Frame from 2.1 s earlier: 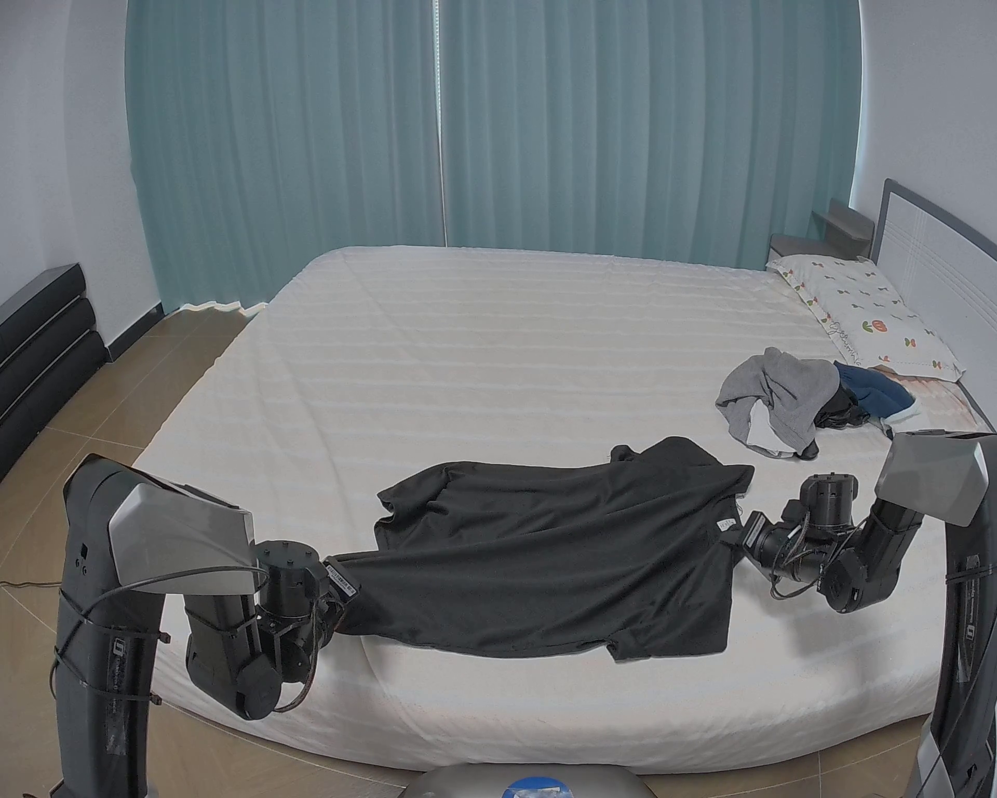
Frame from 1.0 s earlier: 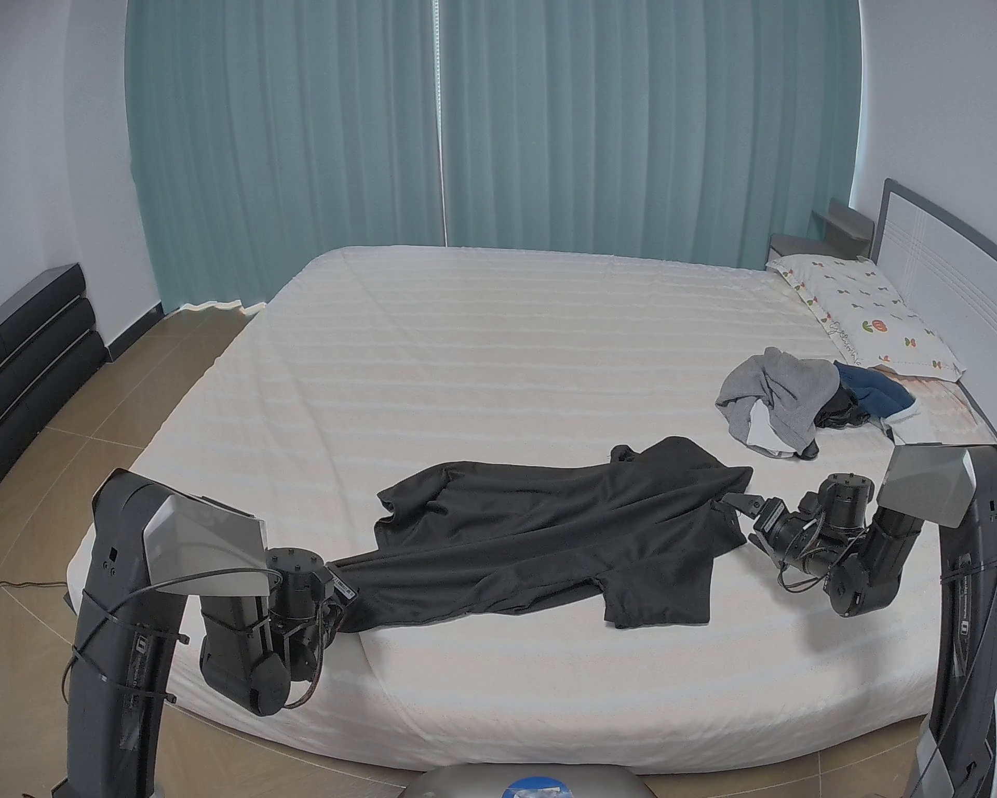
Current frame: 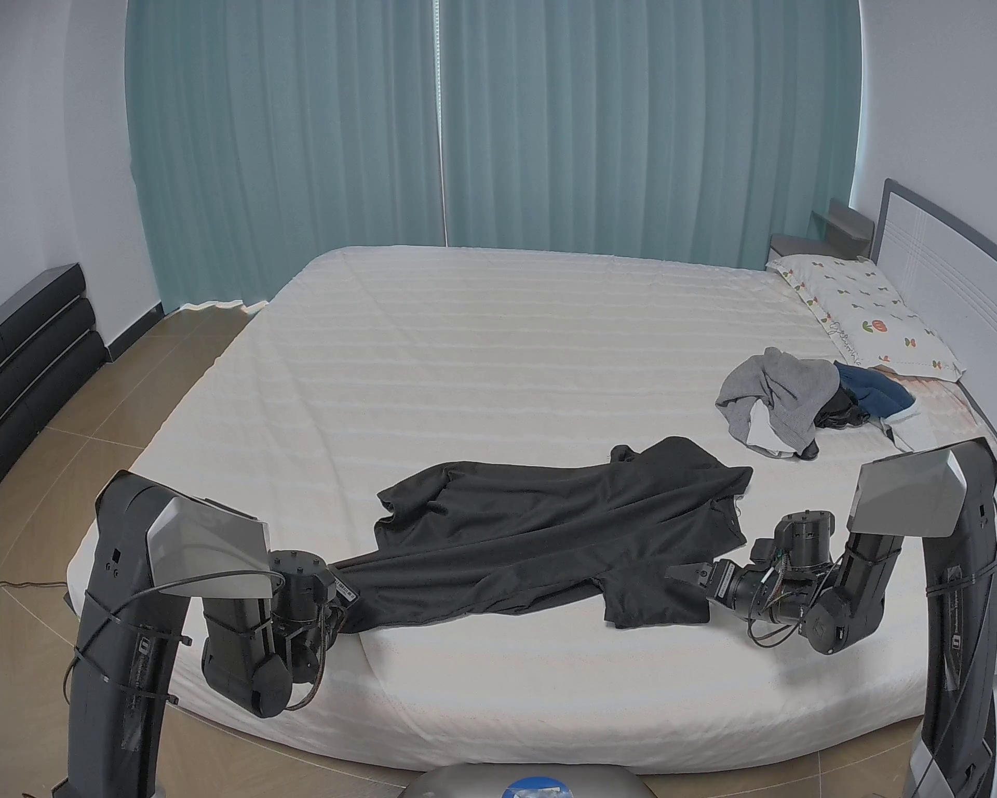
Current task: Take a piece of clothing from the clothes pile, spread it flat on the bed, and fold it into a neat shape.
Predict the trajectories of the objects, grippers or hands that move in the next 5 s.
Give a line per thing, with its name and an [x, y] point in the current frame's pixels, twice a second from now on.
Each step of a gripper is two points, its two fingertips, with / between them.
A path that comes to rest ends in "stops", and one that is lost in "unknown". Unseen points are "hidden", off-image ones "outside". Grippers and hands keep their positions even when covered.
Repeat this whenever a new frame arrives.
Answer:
black T-shirt: [558, 539] [558, 539] [560, 544] [562, 558] [562, 576] [561, 582] [567, 582] [575, 582] stops
robot's left gripper: [327, 579]/[329, 577] [326, 579]/[329, 576] [324, 581]/[326, 579] [315, 602]/[318, 600] [330, 652]/[334, 651] [312, 669]/[365, 653] [298, 641]/[356, 611] [297, 631]/[352, 599] [302, 629]/[357, 595] [315, 629]/[369, 594] [322, 628]/[377, 593]
robot's right gripper: [671, 565]/[709, 588] [671, 581]/[707, 598] [708, 597]/[710, 598] [766, 616]/[769, 617] [789, 654]/[791, 654] [767, 652]/[803, 659] [769, 610]/[801, 635] [769, 600]/[795, 633] stops

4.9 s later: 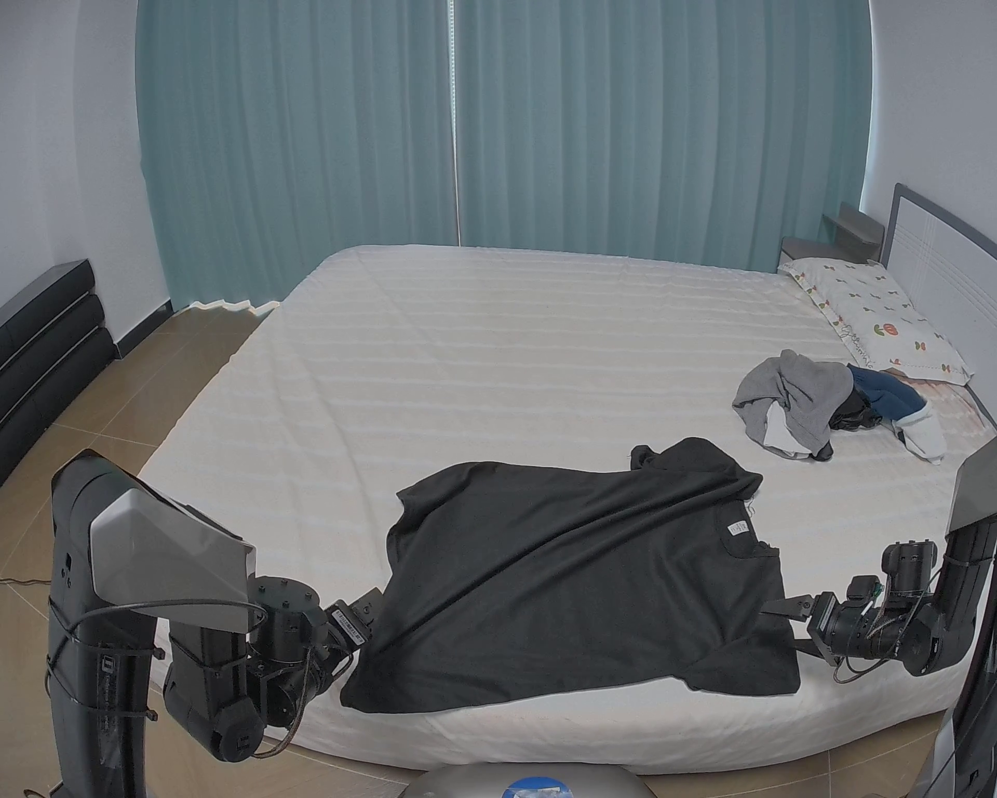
black T-shirt: [580, 580] [564, 582] [559, 595] [559, 602] [559, 602] [559, 601] [558, 600] [546, 594] stops
robot's left gripper: [321, 629]/[375, 594] [319, 623]/[373, 586] [318, 603]/[370, 564] [302, 547]/[349, 505] [337, 503]/[383, 464] [363, 523]/[409, 485] [387, 489]/[390, 487] [358, 434]/[360, 431] [352, 449]/[368, 428] [338, 469]/[372, 426] [321, 495]/[359, 448]

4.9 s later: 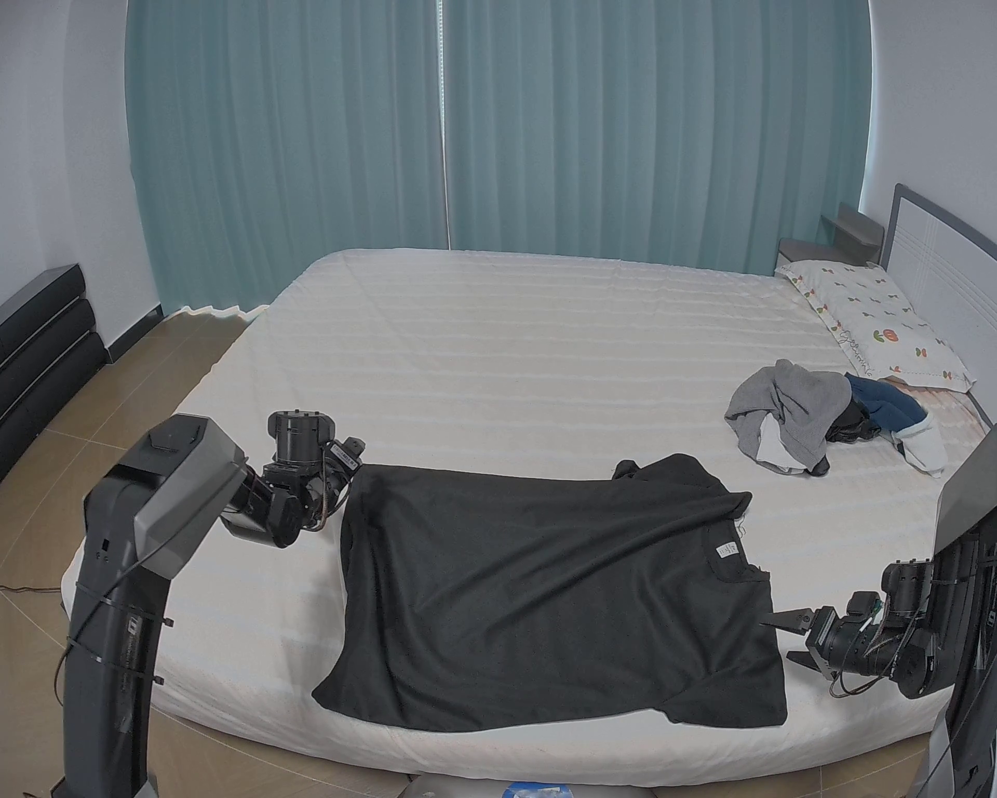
black T-shirt: [544, 594] [544, 591] [544, 574] [547, 555] stops
robot's left gripper: [325, 492]/[362, 447] [325, 549]/[366, 498] [323, 627]/[369, 577] [321, 659]/[375, 621] [316, 662]/[371, 626] [300, 650]/[351, 610] [299, 642]/[351, 603] [340, 628]/[344, 625] [317, 626]/[320, 625] [306, 635]/[312, 633] [286, 627]/[342, 593]

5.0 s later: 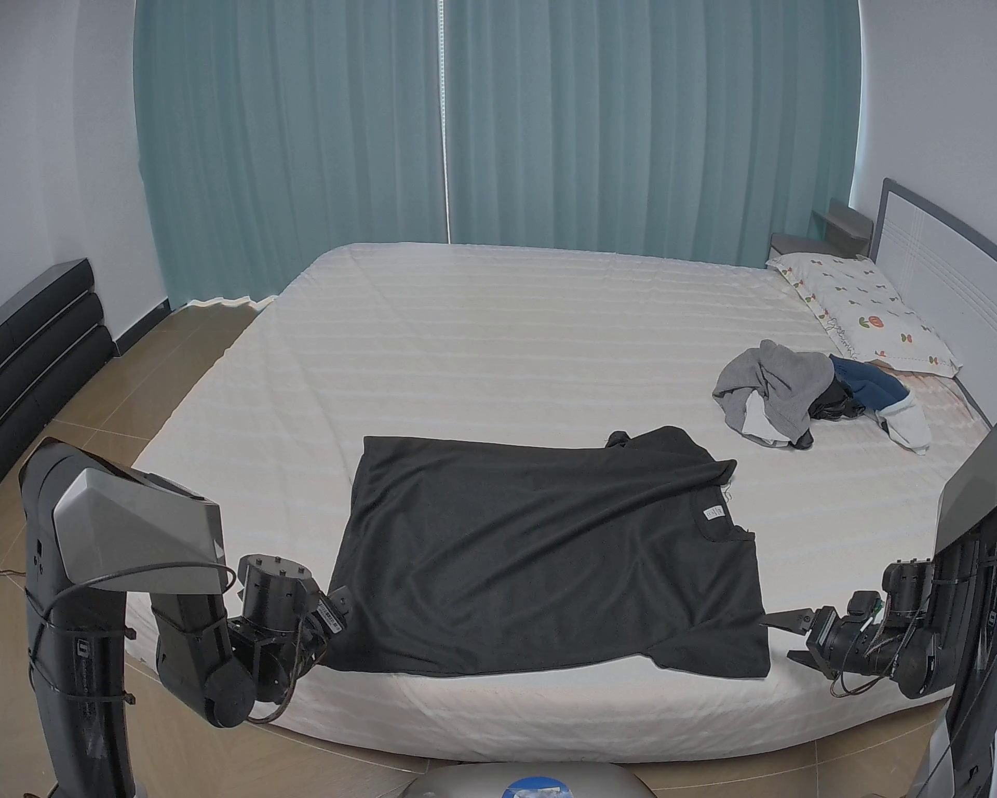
robot's left gripper: [286, 627]/[342, 593] [299, 628]/[342, 583] [296, 617]/[337, 570] [297, 623]/[337, 577] [297, 623]/[338, 577] [297, 624]/[337, 578] [297, 624]/[337, 579] [297, 625]/[337, 580] [297, 624]/[338, 578] [296, 624]/[338, 581] [290, 643]/[339, 608]
robot's right gripper: [767, 615]/[792, 649] [761, 583]/[787, 615] [731, 570]/[765, 592] [746, 562]/[747, 564] [745, 518]/[746, 520] [740, 513]/[765, 543] [736, 575]/[765, 598] [720, 607]/[752, 622] [742, 624]/[743, 625] [761, 640]/[763, 641] [789, 672]/[791, 672]

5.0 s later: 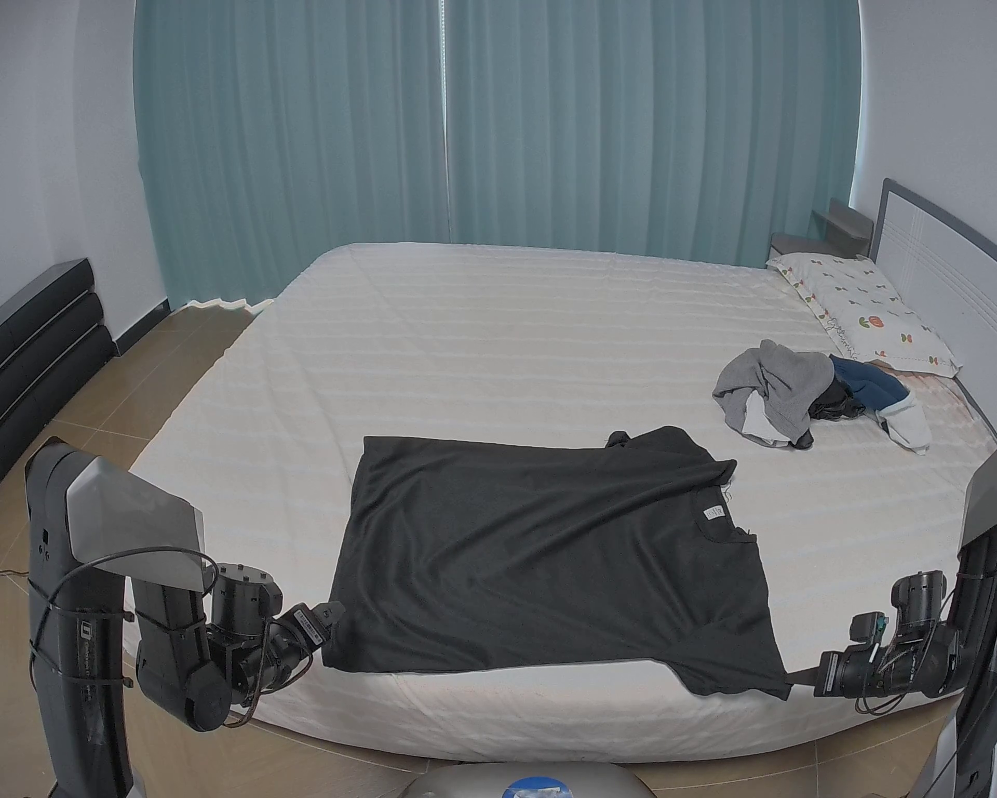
black T-shirt: [550, 560] [555, 562] [556, 563] [554, 564] [550, 567] [545, 578] stops
robot's left gripper: [290, 643]/[339, 608] [312, 660]/[372, 640] [328, 658]/[388, 649] [345, 660]/[348, 660] [314, 671]/[317, 671] [285, 682]/[288, 682] [280, 690]/[284, 690] [253, 684]/[321, 685] [273, 661]/[328, 639] [277, 648]/[328, 620] [277, 651]/[329, 623]
robot's right gripper: [789, 672]/[791, 672] [795, 678]/[797, 678] [784, 679]/[786, 679] [784, 680]/[786, 680] [783, 700]/[785, 700] [781, 722]/[783, 722] [778, 738]/[781, 737] [764, 692]/[809, 687] [753, 600]/[796, 611] [742, 590]/[771, 601] [773, 610]/[775, 611]

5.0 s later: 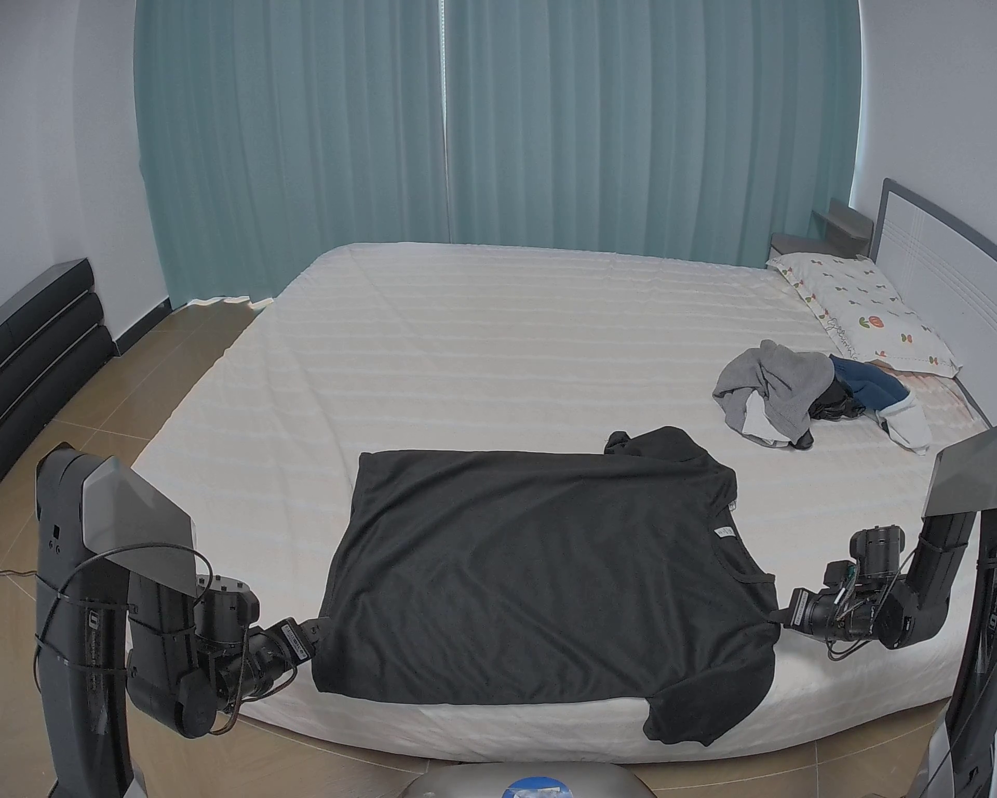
black T-shirt: [550, 581] [553, 581] [554, 581] [555, 581] [562, 581] [574, 581] [583, 604] [584, 621] stops
robot's left gripper: [277, 651]/[329, 623] [277, 651]/[329, 624] [277, 651]/[329, 624] [277, 651]/[329, 624] [280, 645]/[329, 613] [280, 642]/[329, 611] [281, 640]/[330, 609] [291, 604]/[337, 566] [328, 505]/[371, 463] [365, 464]/[405, 424] [371, 490]/[411, 453]
robot's right gripper: [773, 610]/[775, 611] [782, 619]/[784, 620] [789, 619]/[791, 620] [772, 603]/[809, 623] [776, 565]/[801, 602] stops

